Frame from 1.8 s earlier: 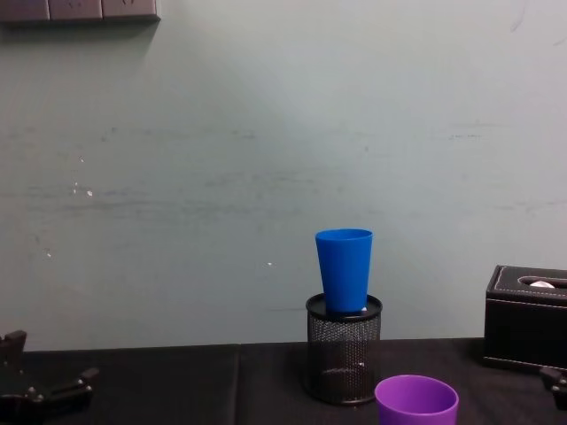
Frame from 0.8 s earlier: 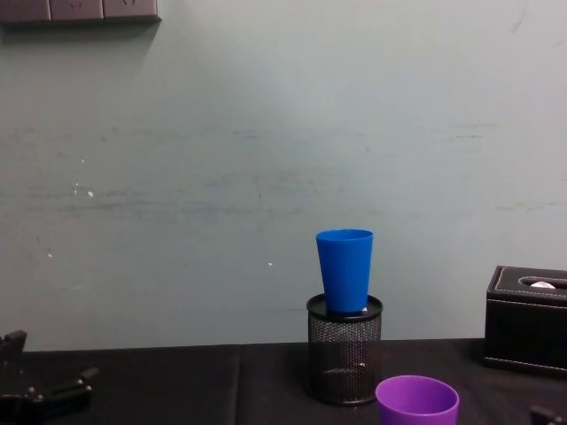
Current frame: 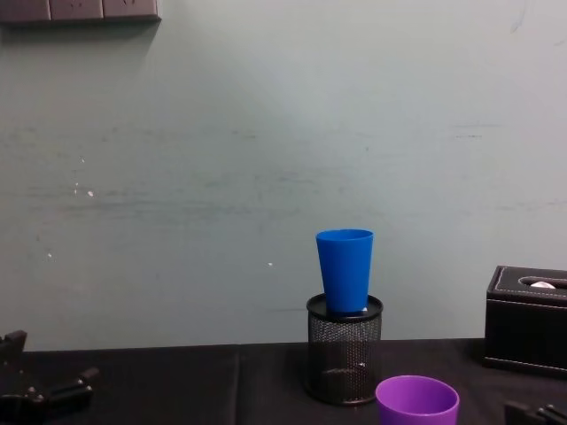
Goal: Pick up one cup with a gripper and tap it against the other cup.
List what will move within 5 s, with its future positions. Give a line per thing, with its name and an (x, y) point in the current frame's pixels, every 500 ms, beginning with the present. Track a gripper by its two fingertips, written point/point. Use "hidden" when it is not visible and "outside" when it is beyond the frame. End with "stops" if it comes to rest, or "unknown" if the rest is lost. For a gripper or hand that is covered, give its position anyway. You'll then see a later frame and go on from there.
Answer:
purple plastic cup: (416, 423) (416, 423) (416, 423) (416, 423) (416, 423) (415, 418) (414, 413) (410, 365) (406, 316) (401, 283) (392, 274)
robot's right gripper: outside/(503, 413) outside/(468, 407) outside/(446, 400) outside/(432, 388) (379, 423)/(430, 391) (383, 421)/(426, 393) (383, 405)/(425, 378) (388, 329)/(430, 308) (380, 270)/(422, 256) (376, 262)/(417, 250) (365, 253)/(406, 240)

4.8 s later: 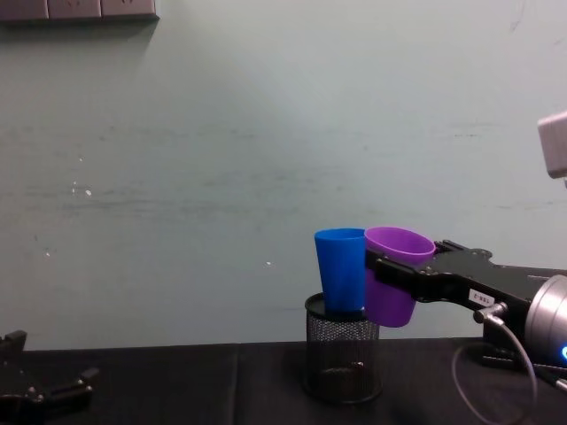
purple plastic cup: (396, 276) (386, 270) (377, 266) (376, 262) (374, 259) (378, 258) (388, 263) (404, 274) stops
robot's right gripper: (369, 256)/(410, 243) (360, 251)/(399, 238) (351, 247)/(391, 234) (351, 243)/(389, 230) (350, 240)/(388, 227) (350, 241)/(389, 228) (365, 241)/(404, 228) (376, 253)/(417, 239) stops

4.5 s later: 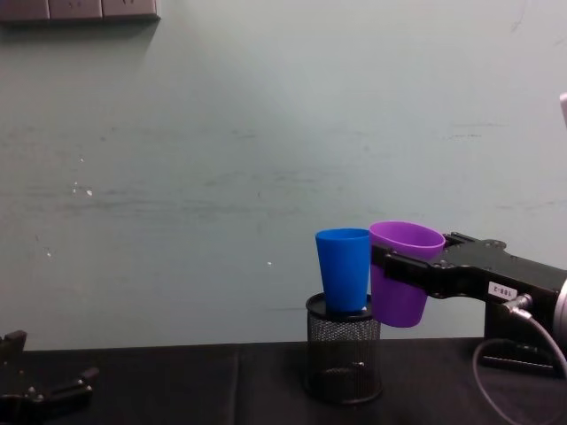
purple plastic cup: (404, 274) (404, 273) (404, 273) (404, 273) (411, 313) (418, 354) (417, 378) (416, 403) (415, 417) stops
robot's right gripper: (376, 253)/(417, 238) (376, 252)/(416, 238) (376, 252)/(416, 238) (376, 253)/(416, 238) (380, 281)/(422, 262) (387, 333)/(429, 313) (388, 374)/(429, 353) (385, 402)/(425, 379) (384, 411)/(423, 388) stops

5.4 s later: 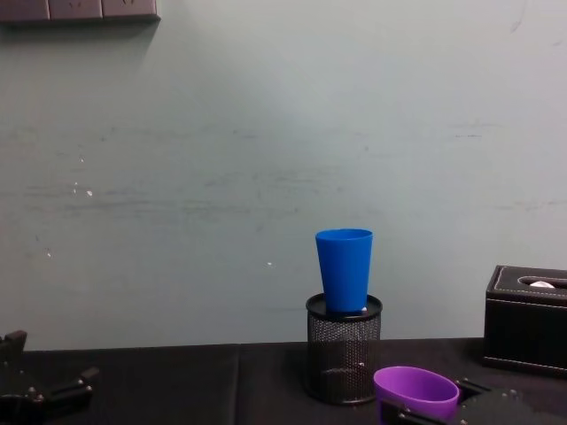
robot's right gripper: (384, 409)/(424, 385) (384, 408)/(424, 385) (383, 409)/(425, 385) (378, 414)/(432, 382) (378, 414)/(432, 382) (378, 414)/(432, 382) (374, 387)/(428, 358) (379, 350)/(434, 321) (379, 351)/(434, 322) (379, 351)/(434, 323) (431, 334)/(490, 317)

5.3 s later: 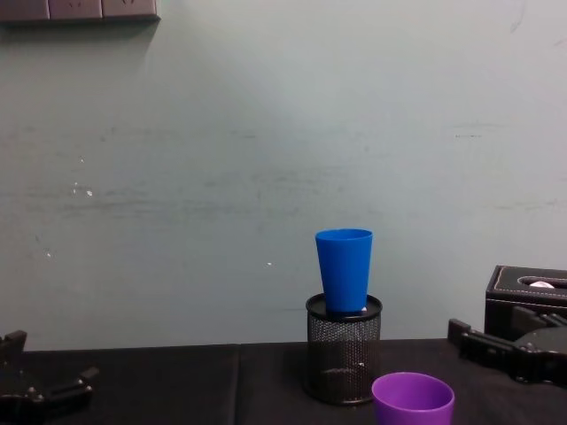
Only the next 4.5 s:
robot's right gripper: (451, 331)/(512, 316) (470, 344)/(535, 327) (481, 378)/(546, 361) stops

